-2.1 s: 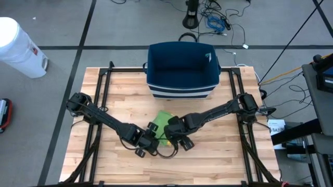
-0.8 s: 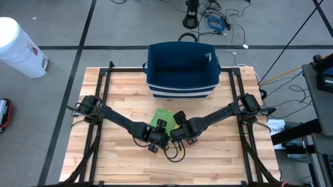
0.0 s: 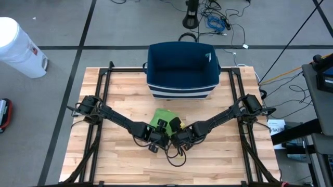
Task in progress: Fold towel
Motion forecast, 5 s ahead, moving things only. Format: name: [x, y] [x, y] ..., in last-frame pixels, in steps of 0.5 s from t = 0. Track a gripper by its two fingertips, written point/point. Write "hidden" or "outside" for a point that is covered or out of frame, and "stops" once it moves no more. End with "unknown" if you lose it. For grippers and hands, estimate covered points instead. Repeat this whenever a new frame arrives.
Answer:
robot's left gripper: [167, 132]/[165, 137] [167, 131]/[165, 135] [166, 131]/[165, 136] [166, 133]/[164, 138] [168, 135]/[166, 140] [170, 135]/[169, 141] [165, 137]/[164, 142] [167, 136]/[166, 143] [171, 129]/[173, 138] [170, 129]/[172, 138] [170, 130]/[171, 136]
robot's right gripper: [176, 136]/[172, 130] [173, 135]/[169, 129] [174, 135]/[171, 128] [181, 143]/[178, 136] [180, 142]/[178, 135] [177, 142]/[175, 135] [177, 141]/[175, 134] [177, 141]/[175, 134] [177, 141]/[175, 134] [177, 141]/[175, 134] [178, 138]/[177, 136]

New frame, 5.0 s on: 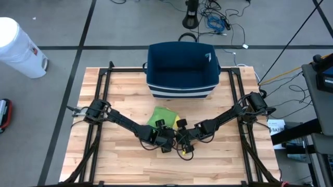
green towel: [162, 120] [163, 120] [163, 119] [162, 119] [160, 119] [158, 120] [156, 123] [156, 125] stops
yellow towel: [166, 123] [166, 123] [166, 123] [166, 123] [165, 123] [163, 125] [161, 127] stops
robot's left gripper: [170, 130]/[171, 136] [171, 130]/[172, 135] [170, 132]/[170, 136] [169, 133]/[169, 133] [164, 134]/[163, 134] [156, 133]/[156, 133] [155, 139]/[155, 139] [157, 142]/[157, 142] stops
robot's right gripper: [178, 138]/[177, 136] [178, 137]/[178, 137] [179, 137]/[179, 137] [179, 137]/[179, 137] [179, 137]/[179, 137] [179, 137]/[179, 137] [179, 137]/[179, 136] [178, 137]/[178, 136] [179, 135]/[177, 130] [173, 126]/[172, 122] [171, 129]/[170, 125]

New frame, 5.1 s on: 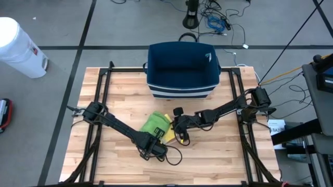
green towel: [155, 125] [155, 125] [156, 125] [158, 126] [160, 128] [163, 129] stops
robot's left gripper: [157, 142]/[157, 143] [157, 143]/[157, 143] [157, 143]/[157, 143] [157, 142]/[157, 142] [157, 141]/[157, 141] [156, 140]/[155, 141] [157, 141]/[155, 144] [159, 140]/[157, 143] [163, 139]/[160, 148] stops
robot's right gripper: [171, 128]/[170, 123] [170, 128]/[169, 124] [169, 126]/[169, 126] [177, 132]/[177, 132] [178, 140]/[178, 140] [184, 141]/[182, 137] [184, 141]/[182, 136] [177, 143]/[172, 134] [177, 149]/[172, 140] [176, 147]/[172, 138] [176, 147]/[172, 138]

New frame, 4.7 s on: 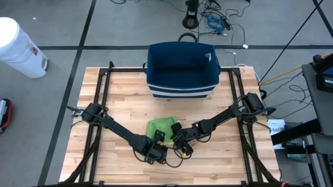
green towel: [162, 130] [162, 130] [163, 128] [164, 128] [164, 127] [165, 126] [167, 124] [168, 123] [168, 122] [168, 123] [172, 125]
yellow towel: [164, 132] [164, 132] [165, 131] [165, 131] [166, 130] [167, 128] [168, 127] [170, 125] [170, 125] [170, 125] [173, 128]
robot's left gripper: [163, 140]/[159, 150] [164, 137]/[161, 147] [163, 136]/[160, 147] [160, 136]/[157, 145] [160, 137]/[160, 140] [163, 137]/[163, 137] [165, 135]/[165, 136] [168, 133]/[168, 134] [168, 136]/[168, 136] [169, 137]/[169, 138] [173, 138]/[173, 138]
robot's right gripper: [176, 148]/[172, 139] [176, 146]/[172, 137] [176, 146]/[172, 137] [176, 146]/[172, 137] [176, 147]/[172, 137] [176, 147]/[172, 137] [173, 143]/[171, 133] [174, 140]/[173, 131] [177, 132]/[177, 126] [178, 130]/[178, 130] [179, 133]/[179, 132]

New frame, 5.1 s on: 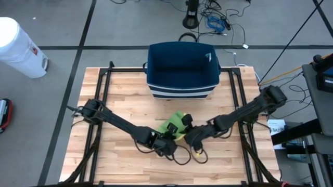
green towel: [173, 126] [177, 106] [177, 86] [177, 65] [178, 59] [179, 61] [176, 73] [174, 78] stops
yellow towel: [174, 128] [180, 110] [179, 89] [179, 69] [180, 62] [180, 64] [178, 75] [175, 79] stops
gray-brown towel: hidden hidden hidden [178, 66] [179, 68] [179, 70] [179, 80] [176, 84] stops
robot's left gripper: [175, 138]/[174, 139] [178, 122]/[177, 122] [177, 92]/[177, 92] [175, 67]/[175, 67] [173, 62]/[172, 63] [174, 62]/[173, 62] [178, 71]/[176, 73] [182, 72]/[178, 77] [185, 62]/[182, 68] [167, 56]/[167, 65] [144, 62]/[144, 71]
robot's right gripper: [180, 134]/[179, 134] [185, 120]/[185, 120] [183, 91]/[183, 91] [185, 69]/[185, 68] [184, 65]/[184, 65] [187, 64]/[187, 63] [193, 77]/[191, 73] [192, 78]/[190, 69] [190, 70]/[189, 62] [208, 73]/[208, 63] [233, 86]/[233, 75]

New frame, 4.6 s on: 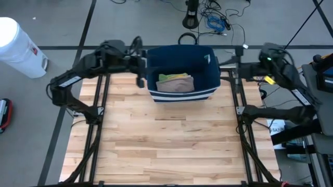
robot's left gripper: [161, 57]/[161, 66] [142, 63]/[142, 72] [128, 66]/[128, 76] [117, 76]/[118, 84] [118, 82]/[119, 90] [122, 87]/[123, 94] [127, 90]/[128, 97] [130, 94]/[131, 100] stops
robot's right gripper: [214, 75]/[214, 65] [237, 89]/[237, 78] [254, 97]/[254, 86] [250, 102]/[249, 91] [230, 106]/[228, 96] [227, 107]/[226, 98] [218, 109]/[216, 101] [215, 112]/[213, 104] [215, 113]/[212, 105] [214, 113]/[212, 105] [214, 117]/[211, 109]

